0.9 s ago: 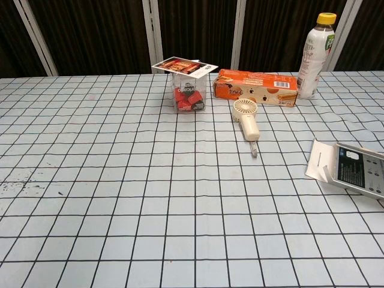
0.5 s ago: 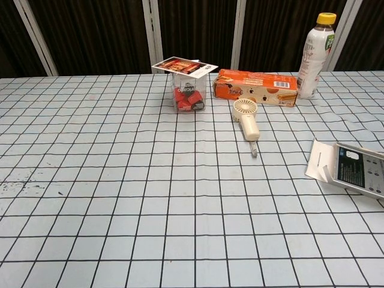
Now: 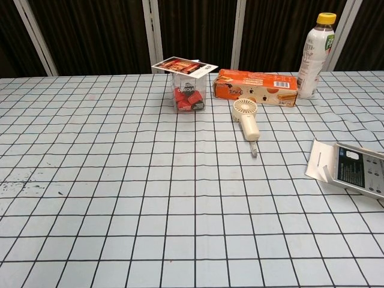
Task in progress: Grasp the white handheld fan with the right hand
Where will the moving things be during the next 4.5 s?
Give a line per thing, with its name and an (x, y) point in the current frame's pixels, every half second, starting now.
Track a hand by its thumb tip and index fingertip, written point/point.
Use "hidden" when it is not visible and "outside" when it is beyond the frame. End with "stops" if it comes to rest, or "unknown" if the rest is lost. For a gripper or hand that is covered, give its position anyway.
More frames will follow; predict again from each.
right robot hand: outside (371, 83)/(350, 43) (297, 116)/(280, 88) (263, 132)/(249, 110) (260, 135)/(247, 113) (258, 138)/(246, 114) (258, 142)/(246, 116) (257, 121)/(244, 97) (281, 80)/(268, 50) outside

